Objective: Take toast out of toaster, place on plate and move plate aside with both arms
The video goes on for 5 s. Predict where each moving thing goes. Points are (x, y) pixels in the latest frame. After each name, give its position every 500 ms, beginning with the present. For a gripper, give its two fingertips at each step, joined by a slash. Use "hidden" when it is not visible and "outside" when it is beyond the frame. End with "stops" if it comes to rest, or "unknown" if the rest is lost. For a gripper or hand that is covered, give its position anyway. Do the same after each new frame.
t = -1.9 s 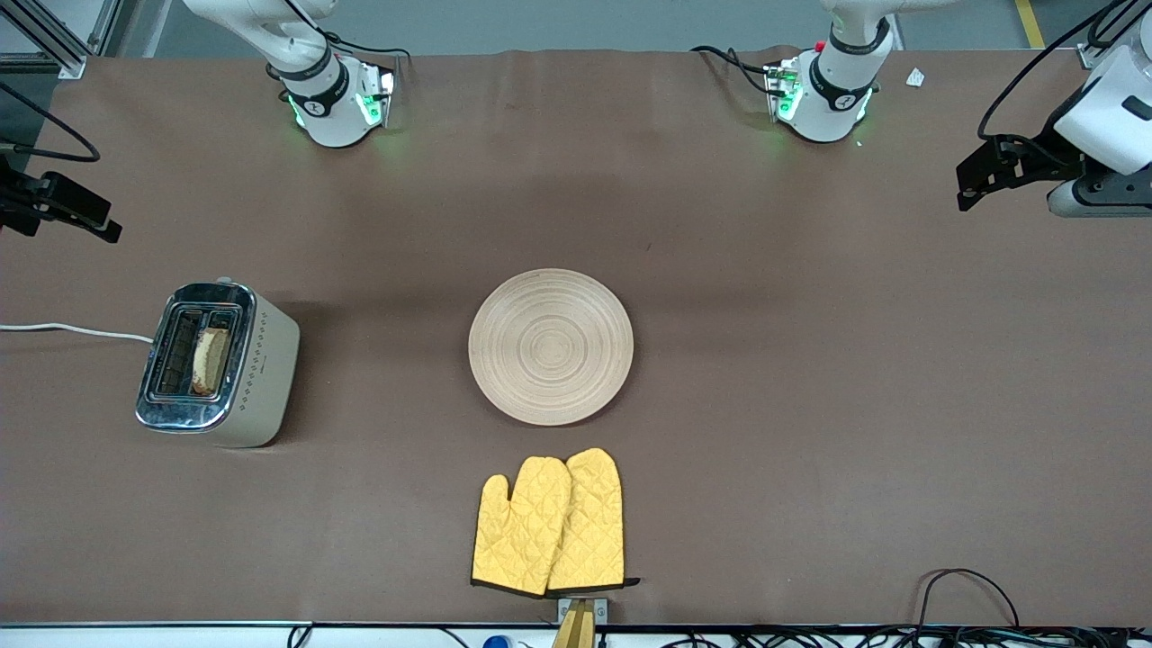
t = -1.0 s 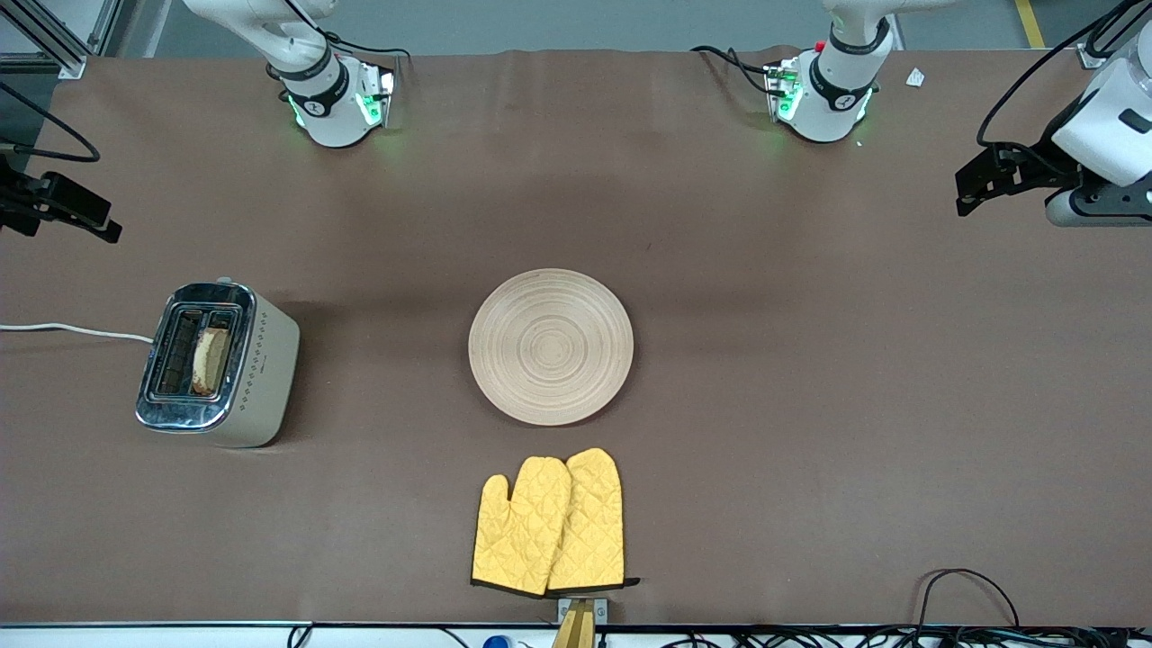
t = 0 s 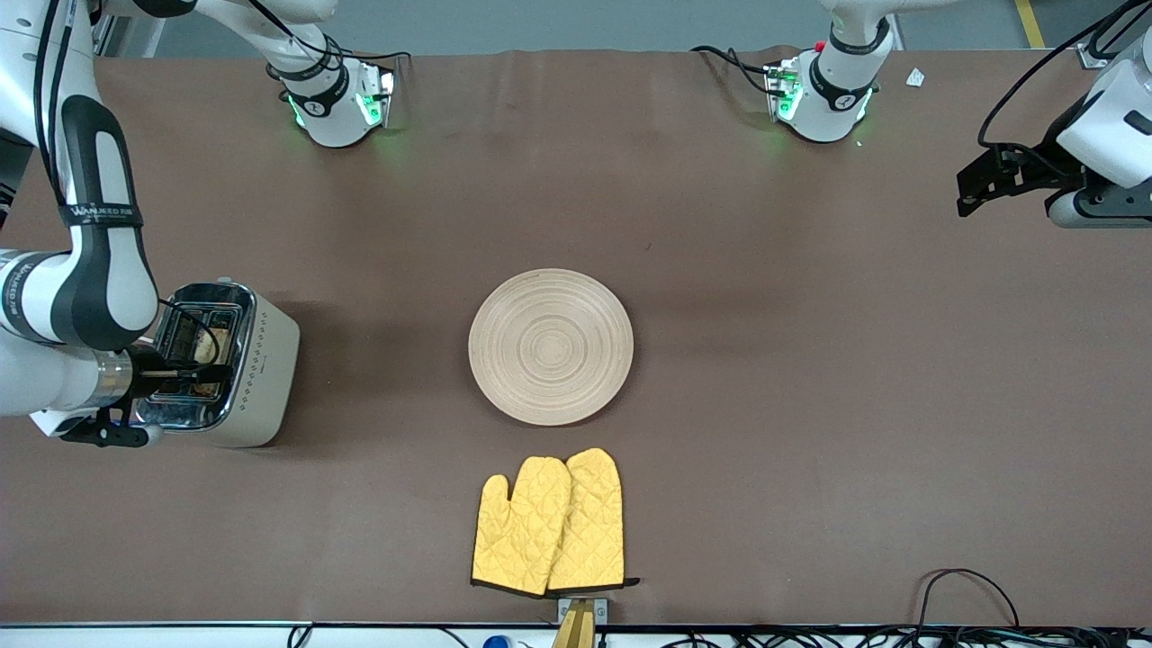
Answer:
slice of toast: (211, 362) (211, 361) (220, 339) (287, 326) (397, 329) (496, 332) (532, 336) stops
robot's left gripper: (963, 210)/(1044, 211) (964, 211)/(1045, 211) (964, 211)/(1045, 211) (964, 211)/(1045, 211) (964, 212)/(1045, 212) (964, 212)/(1044, 212) (963, 213)/(1043, 213) (938, 221)/(1011, 225) (842, 306)/(891, 317) (744, 364)/(776, 378) (659, 367)/(681, 379)
robot's right gripper: (180, 368)/(225, 371) (193, 367)/(219, 369) (192, 350)/(196, 351) (264, 312)/(269, 312) (460, 348)/(464, 349) (529, 353)/(545, 357) (429, 347)/(477, 347) (303, 372)/(358, 370) (150, 346)/(213, 346) (47, 301)/(118, 308) (10, 263)/(84, 271)

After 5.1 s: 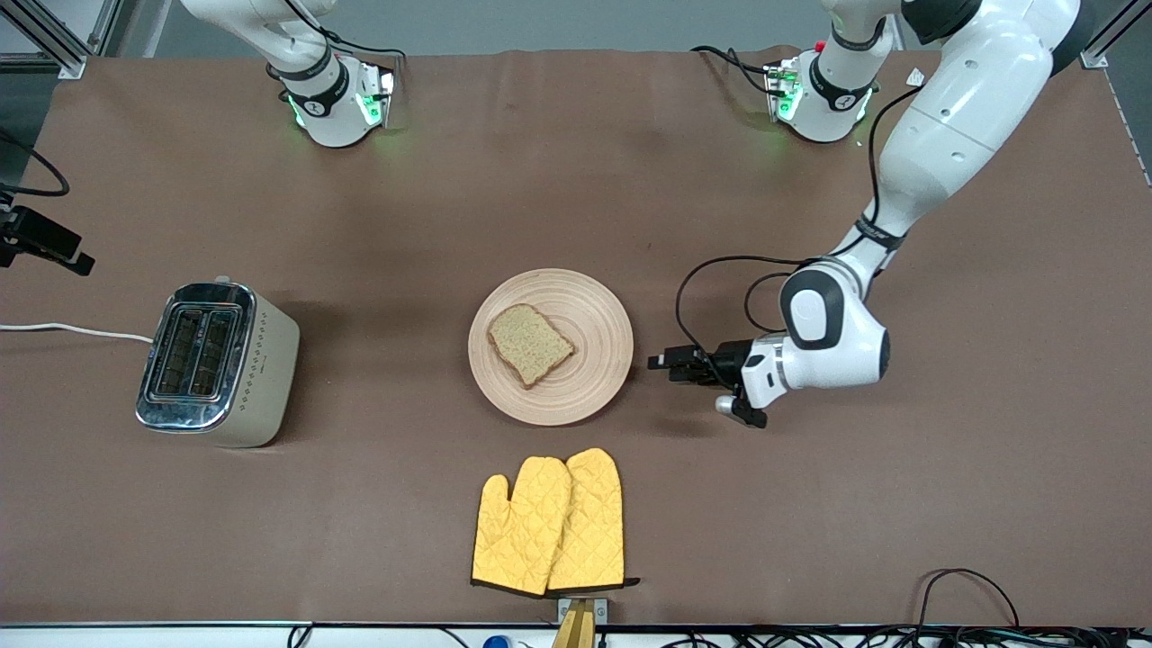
slice of toast: (529, 344) (529, 344) (534, 354) (548, 384) (680, 404) (777, 407) (820, 395) stops
round wooden plate: (551, 346) (551, 346) (556, 355) (572, 383) (707, 402) (805, 403) (847, 392) stops
robot's left gripper: (649, 364)/(669, 375) (618, 353)/(630, 360) (618, 353)/(621, 355) (635, 378)/(637, 380) (805, 400)/(807, 401) (903, 396)/(904, 396) (920, 379)/(920, 379) (928, 381)/(932, 386) (944, 406)/(967, 415) (903, 386)/(949, 391) (868, 324)/(931, 332)

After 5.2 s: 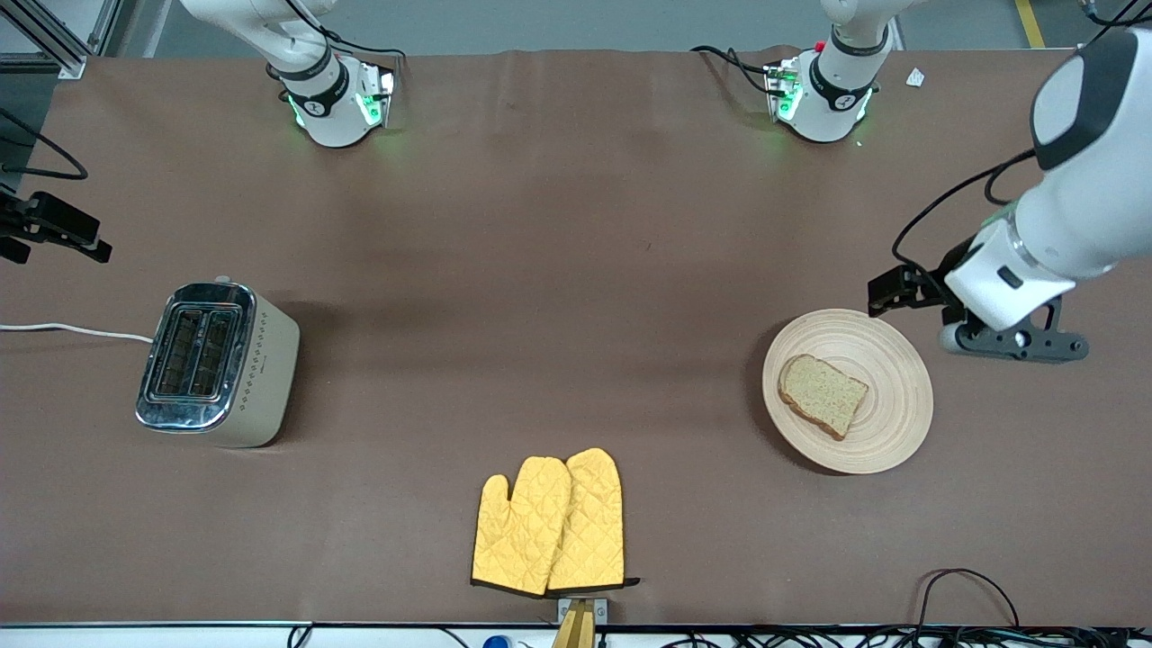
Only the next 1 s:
robot's left gripper: (873, 311)/(941, 318) (907, 233)/(984, 233) (919, 206)/(995, 205)

